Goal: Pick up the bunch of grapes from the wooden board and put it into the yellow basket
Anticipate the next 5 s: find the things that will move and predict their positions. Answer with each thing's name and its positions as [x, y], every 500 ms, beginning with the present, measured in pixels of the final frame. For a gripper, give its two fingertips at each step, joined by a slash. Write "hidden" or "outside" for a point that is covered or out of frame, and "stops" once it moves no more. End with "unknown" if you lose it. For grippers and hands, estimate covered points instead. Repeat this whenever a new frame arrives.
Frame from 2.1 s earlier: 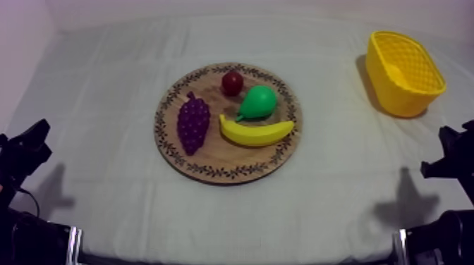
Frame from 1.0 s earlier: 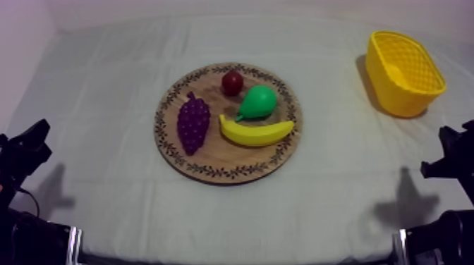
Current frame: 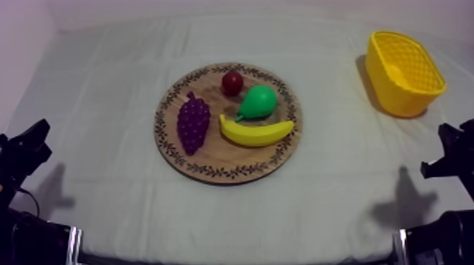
purple bunch of grapes: [193, 124] [193, 124] [193, 124] [193, 124] [193, 124] [193, 124] [193, 124] [193, 124] [193, 124] [194, 122] [198, 112]
robot's right gripper: [446, 130]/[447, 130] [446, 66]/[446, 65] outside outside outside [194, 29]/[194, 29] [183, 52]/[202, 49] [159, 81]/[219, 64] [163, 99]/[221, 81] [165, 120]/[216, 102] [167, 125]/[215, 108]

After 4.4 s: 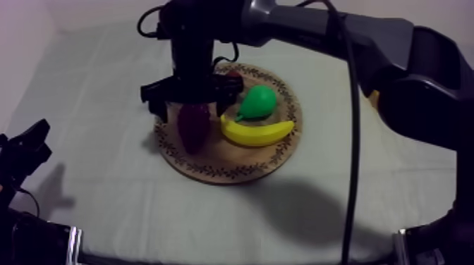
purple bunch of grapes: [193, 124] [197, 114] [201, 105] [221, 89] [310, 50] [398, 11] [418, 31] [413, 56] [400, 71] [403, 76] [403, 76]
robot's right gripper: [166, 119]/[217, 100] [167, 124]/[215, 107] [179, 121]/[211, 110] [193, 87]/[228, 74] [286, 3]/outside outside [418, 20]/[444, 21] [402, 48]/[425, 48] [387, 60]/[415, 59] [416, 40]/[446, 41] [458, 28]/outside

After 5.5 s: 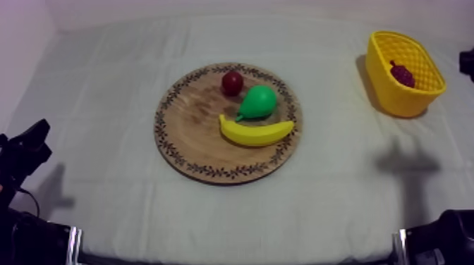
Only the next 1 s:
robot's right gripper: [466, 56]/outside [450, 109]/[466, 108] [443, 133]/[443, 133]

